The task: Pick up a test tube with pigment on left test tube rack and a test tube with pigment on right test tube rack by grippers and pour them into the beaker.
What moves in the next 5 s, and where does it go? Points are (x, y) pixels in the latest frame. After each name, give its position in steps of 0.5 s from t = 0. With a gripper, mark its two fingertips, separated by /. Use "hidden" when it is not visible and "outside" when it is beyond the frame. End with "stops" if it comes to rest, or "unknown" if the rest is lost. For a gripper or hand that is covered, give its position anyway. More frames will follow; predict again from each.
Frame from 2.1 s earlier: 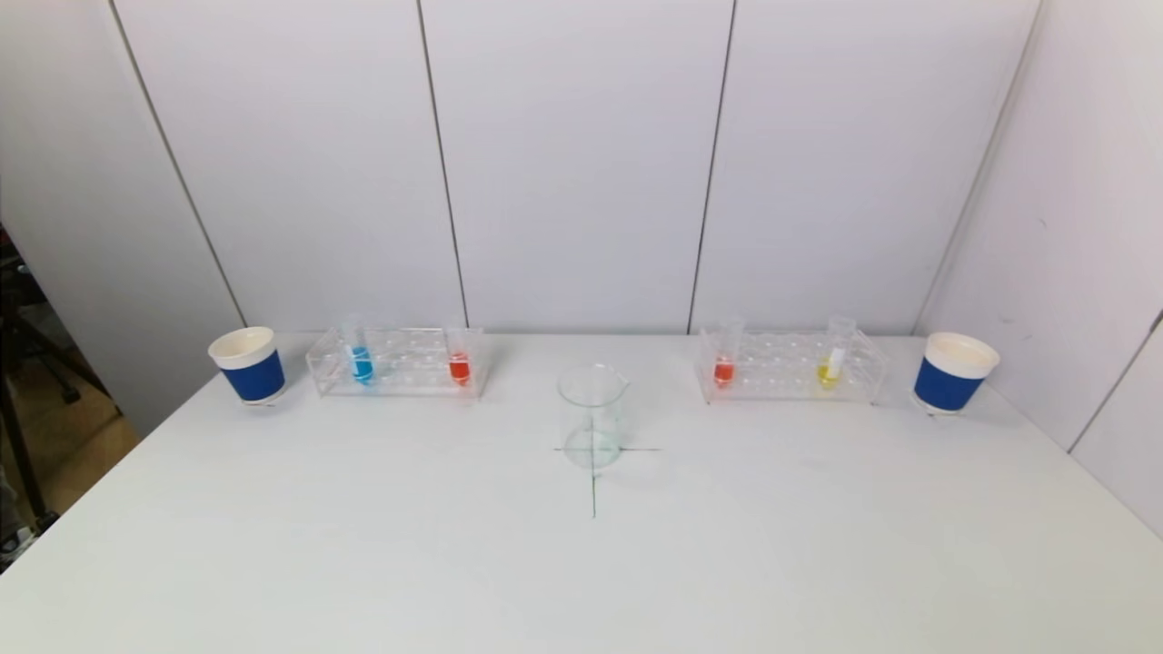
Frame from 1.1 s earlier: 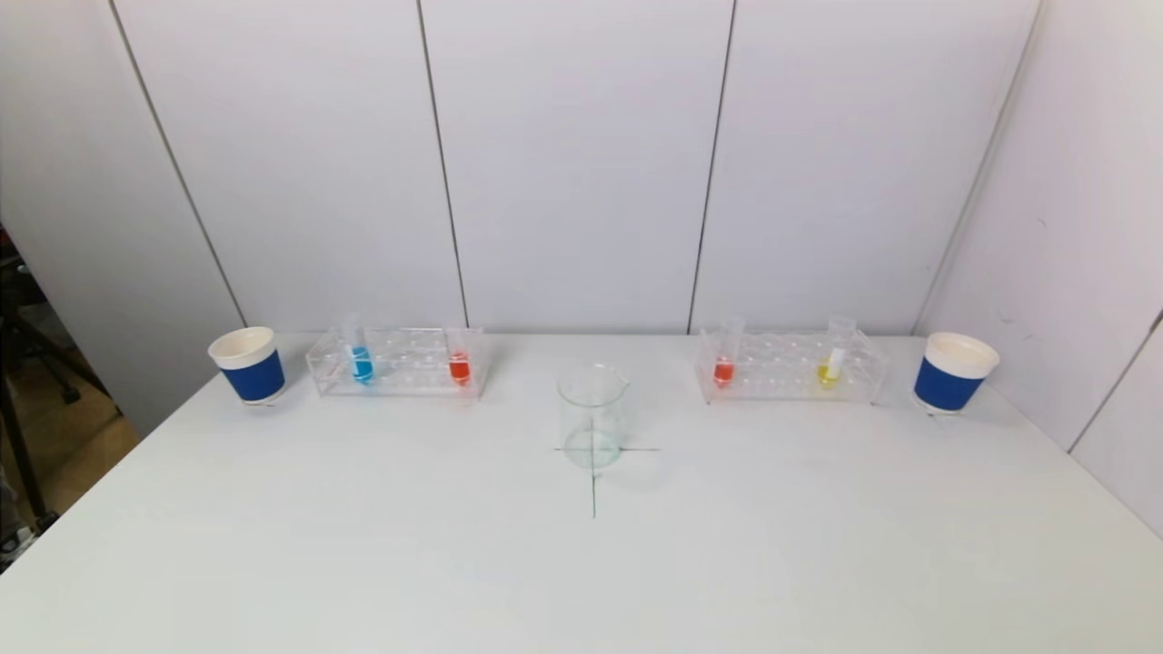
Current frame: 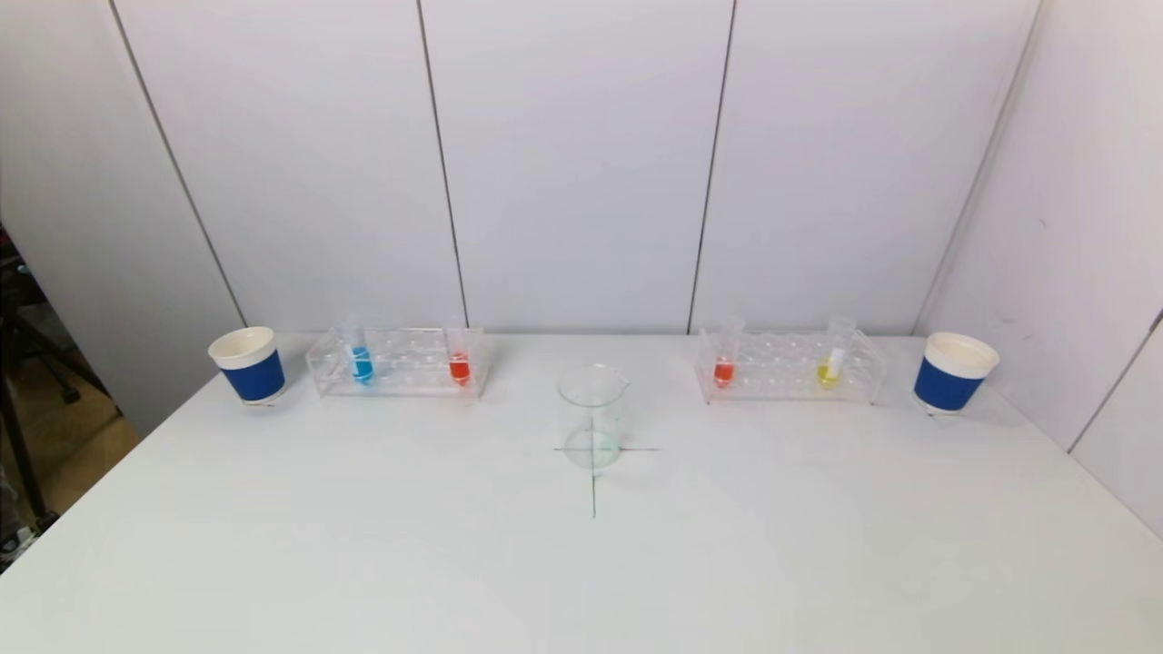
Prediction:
robot's right gripper: outside outside (1139, 199)/outside (960, 251)/(1068, 249) (881, 288)/(970, 288) (847, 317)/(926, 320) (833, 336)/(909, 339) (827, 342)/(900, 345) (823, 335)/(896, 339) (822, 328)/(893, 332) (817, 324)/(887, 328)

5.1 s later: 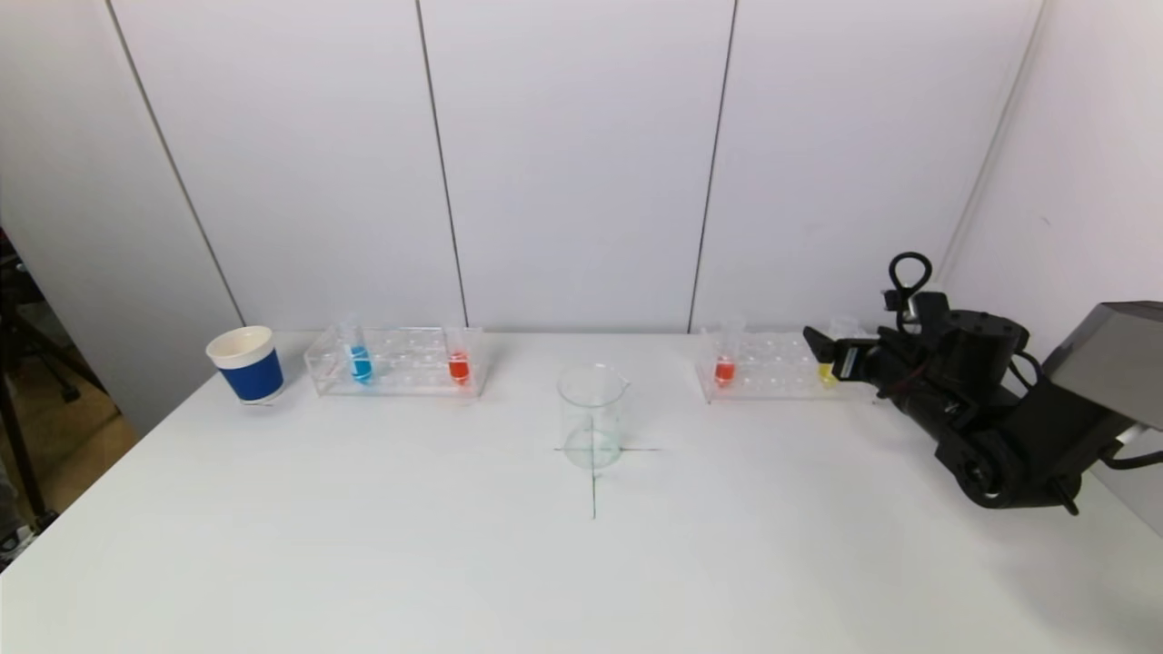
robot's right gripper: (817, 323)/(886, 327) (812, 320)/(881, 324) (809, 321)/(877, 324) (808, 322)/(876, 326) (808, 322)/(876, 326) (808, 322)/(876, 326) (808, 323)/(876, 326) (807, 323)/(875, 327) (824, 324)/(861, 326) (834, 325)/(851, 326) (834, 324)/(851, 325)

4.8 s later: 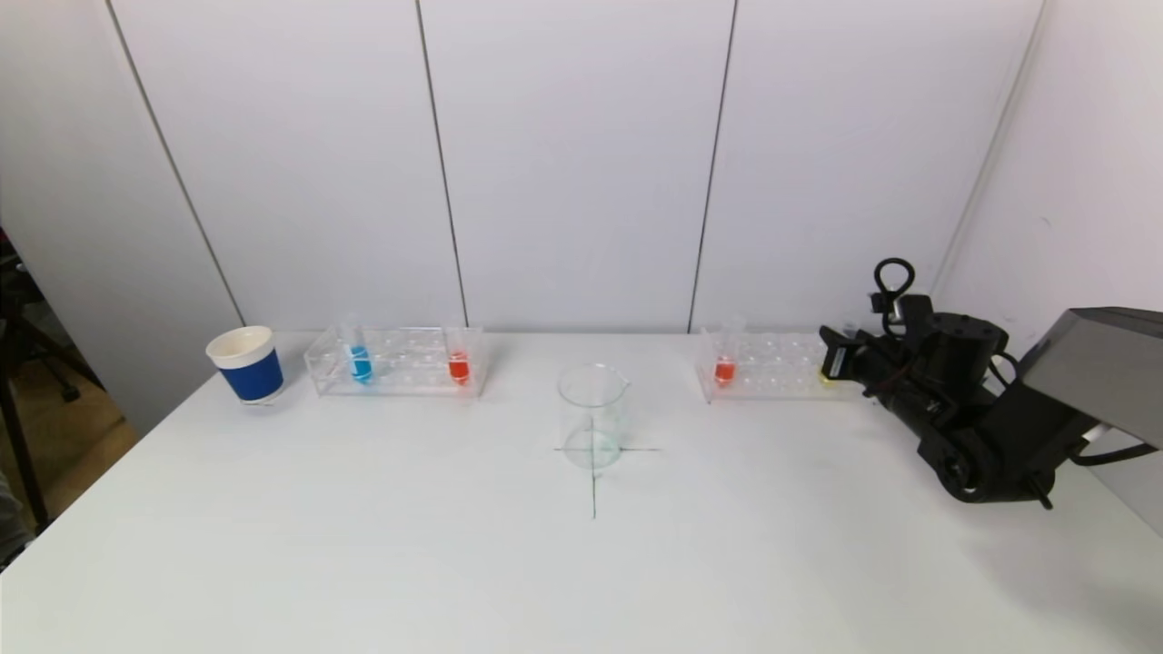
test tube with yellow pigment: (840, 352) (842, 346) (850, 325) (865, 281) (879, 236) (887, 194) (860, 156) (790, 139) (709, 147) (668, 187) (656, 213)
robot's right gripper: (834, 325)/(851, 326) (836, 318)/(853, 319) (846, 297)/(864, 298) (856, 276)/(874, 277) (872, 221)/(891, 222) (881, 156)/(902, 156) (848, 124)/(869, 119) (777, 106)/(797, 96) (694, 122)/(713, 108) (648, 168)/(664, 150) (633, 196)/(647, 176)

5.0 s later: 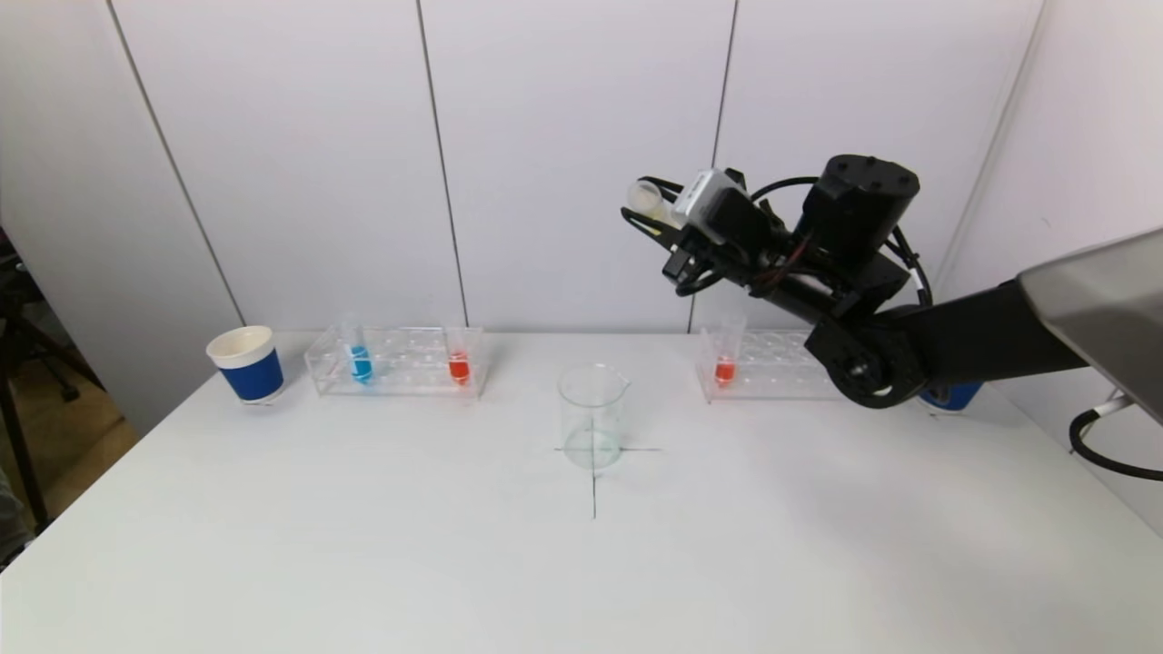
test tube with yellow pigment: (656, 213) (648, 250) (644, 275) (642, 299) (642, 313) (637, 322) (634, 329) (629, 330) (623, 329) stops
robot's right gripper: (633, 196)/(647, 176) (620, 237)/(632, 216) (616, 267)/(625, 245) (615, 294)/(622, 273) (615, 312)/(620, 290) (611, 322)/(616, 301) (610, 335)/(613, 314) (606, 336)/(608, 316) (599, 336)/(601, 316) stops

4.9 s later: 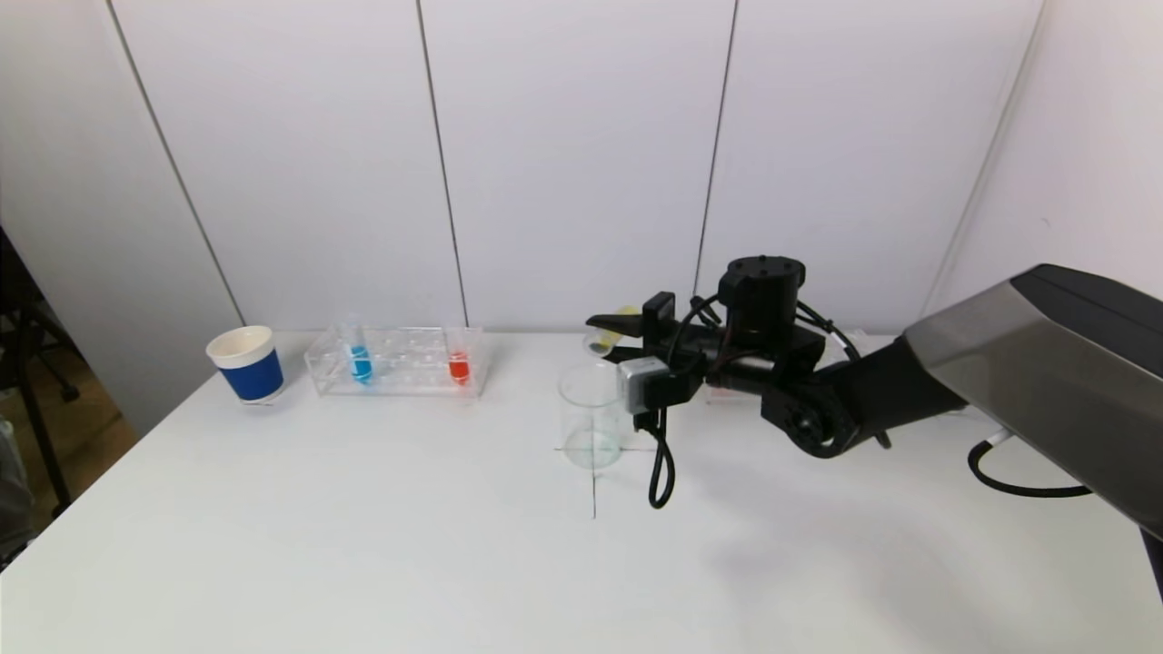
test tube with yellow pigment: (614, 329) (614, 329) (616, 324) (627, 320) (625, 318) (625, 318) (626, 315) (626, 313) (625, 311) (612, 313) (604, 296)

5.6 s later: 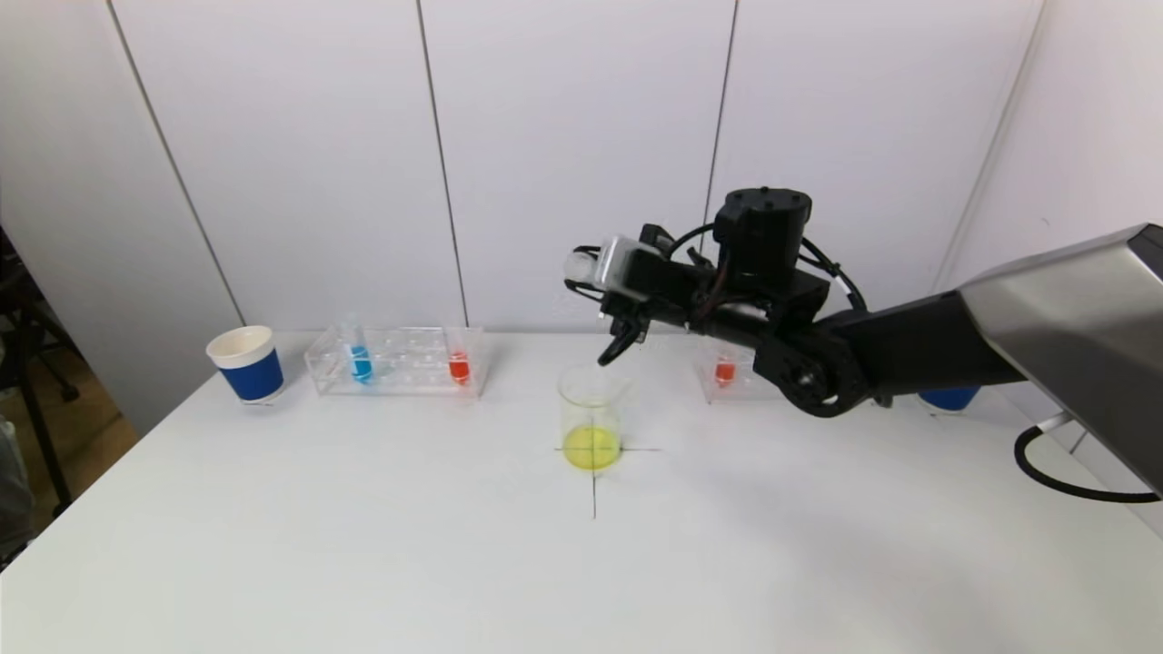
test tube with yellow pigment: (594, 276) (623, 216) (669, 156) (769, 107) (890, 87) (976, 89) (1019, 133) (1034, 193) (1007, 254) (994, 295) (987, 320)
robot's right gripper: (572, 270)/(580, 248) (581, 200)/(598, 183) (630, 135)/(652, 124) (736, 79)/(760, 73) (880, 41)/(906, 39) (970, 40)/(997, 41) (1023, 84)/(1049, 88) (1041, 149)/(1066, 153) (1010, 215)/(1032, 220) (993, 261)/(1014, 266) (988, 285)/(1009, 290)

